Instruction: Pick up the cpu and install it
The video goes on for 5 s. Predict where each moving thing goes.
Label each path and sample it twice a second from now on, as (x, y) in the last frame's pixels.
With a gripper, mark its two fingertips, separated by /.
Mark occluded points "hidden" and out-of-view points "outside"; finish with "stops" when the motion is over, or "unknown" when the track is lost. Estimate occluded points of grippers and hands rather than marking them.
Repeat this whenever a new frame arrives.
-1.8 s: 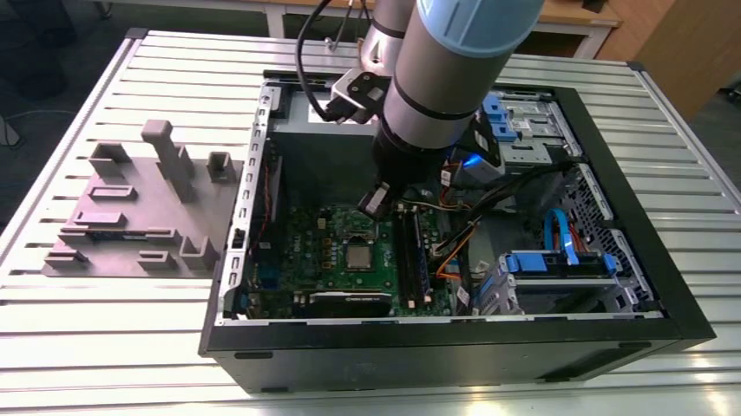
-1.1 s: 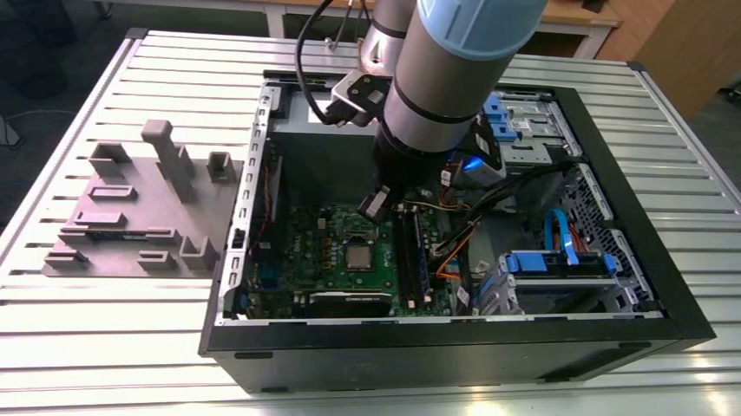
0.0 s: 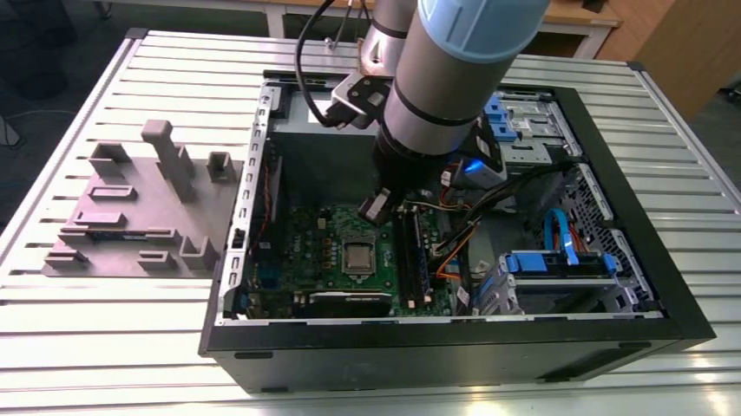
gripper: (386, 217)/(386, 217) (386, 217)/(386, 218) (386, 219)/(386, 219) (385, 220)/(385, 220) (385, 220)/(385, 220) (385, 220)/(385, 220) (377, 220)/(377, 220) (370, 221)/(369, 221) (366, 226)/(366, 226) stops

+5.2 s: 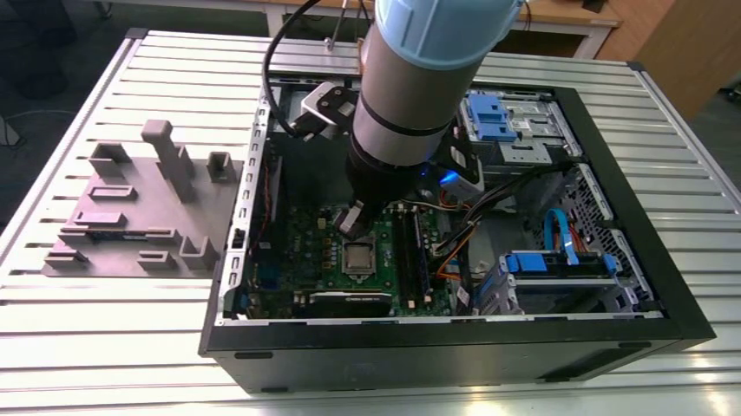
gripper: (365, 230)/(365, 230) (366, 230)/(366, 230) (370, 230)/(369, 230) (373, 230)/(373, 230) (374, 230)/(374, 230) (374, 230)/(374, 230) (376, 230)/(376, 230) (381, 228)/(381, 228) (386, 224)/(386, 225) (389, 219)/(388, 220) (391, 216)/(391, 216)

